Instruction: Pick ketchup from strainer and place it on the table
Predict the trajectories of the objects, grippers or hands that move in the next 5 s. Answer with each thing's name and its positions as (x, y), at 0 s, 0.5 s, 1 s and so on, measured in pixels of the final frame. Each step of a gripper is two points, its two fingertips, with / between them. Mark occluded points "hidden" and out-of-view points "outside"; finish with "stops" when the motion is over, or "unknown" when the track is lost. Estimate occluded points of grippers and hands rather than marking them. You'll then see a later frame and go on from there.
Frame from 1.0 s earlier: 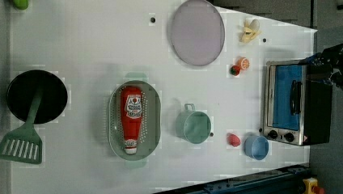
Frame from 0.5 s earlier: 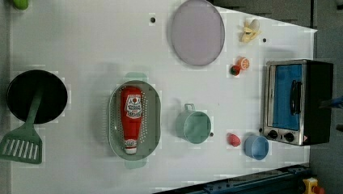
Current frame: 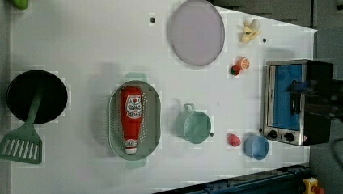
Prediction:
red ketchup bottle: (131, 117) (131, 117) (131, 117) (131, 117) (131, 117) (131, 117) (130, 116) (144, 118) (166, 115) (206, 100) (251, 83)
robot gripper: (289, 91)/(285, 88) (213, 122)/(205, 120) (168, 137)/(158, 135) (157, 130)/(144, 130) (146, 124)/(130, 124) (141, 124)/(121, 123) (137, 125)/(121, 124) (150, 125)/(134, 124) (170, 121)/(153, 119) (210, 105)/(194, 104) (255, 88)/(239, 87)

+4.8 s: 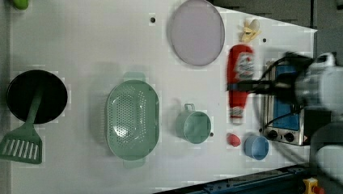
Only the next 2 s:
red ketchup bottle: (240, 82) (268, 85) (272, 91) (240, 96) (223, 96)
robot gripper: (243, 88)/(227, 87) (272, 89)/(257, 87) (276, 94)/(262, 92) (249, 102)/(236, 99) (239, 105)/(226, 100)

